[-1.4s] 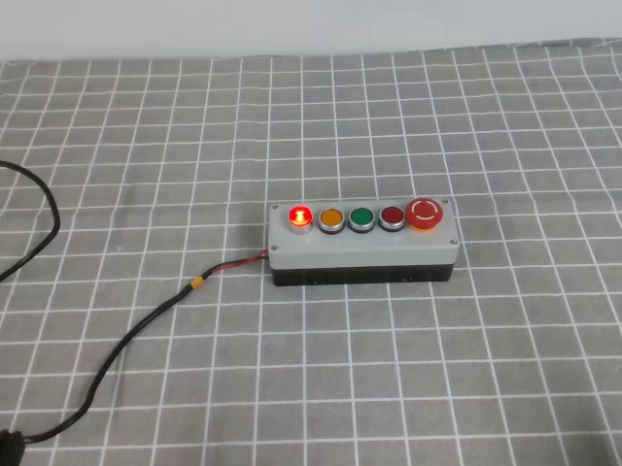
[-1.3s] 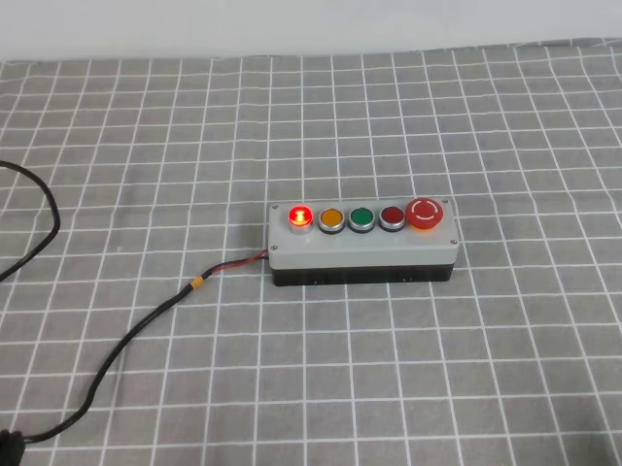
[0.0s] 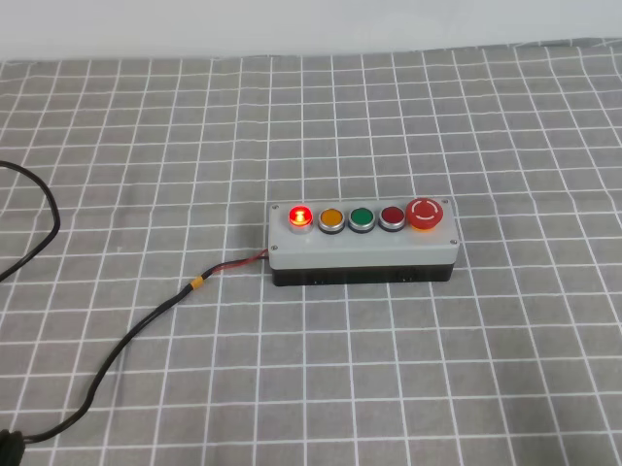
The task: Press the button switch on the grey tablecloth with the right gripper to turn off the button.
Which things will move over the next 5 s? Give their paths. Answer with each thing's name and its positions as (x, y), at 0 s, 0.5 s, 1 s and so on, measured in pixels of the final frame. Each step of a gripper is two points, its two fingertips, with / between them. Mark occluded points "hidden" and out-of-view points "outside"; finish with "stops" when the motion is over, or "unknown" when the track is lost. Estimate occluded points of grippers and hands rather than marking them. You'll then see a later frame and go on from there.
black robot gripper: outside outside outside outside (486, 111)/(488, 94) (358, 155)/(352, 140) (320, 181)/(313, 167) (282, 207)/(274, 195) (263, 219)/(254, 207) (264, 201)/(256, 190) (319, 65)/(310, 51)

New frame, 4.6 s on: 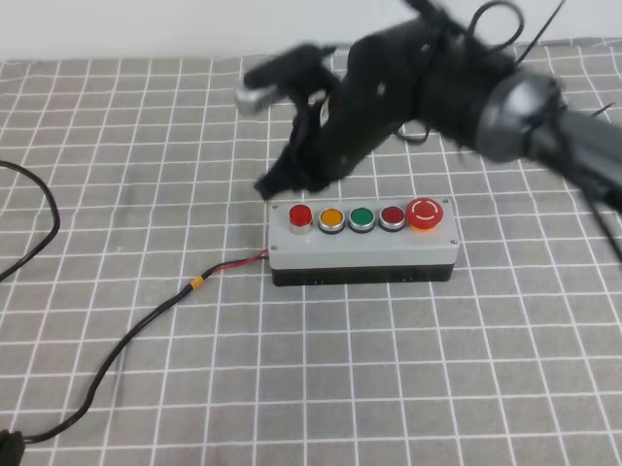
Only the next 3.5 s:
black robot gripper: (264, 197)/(257, 186) (358, 51)/(349, 38) (474, 9)/(468, 1) outside outside outside outside outside

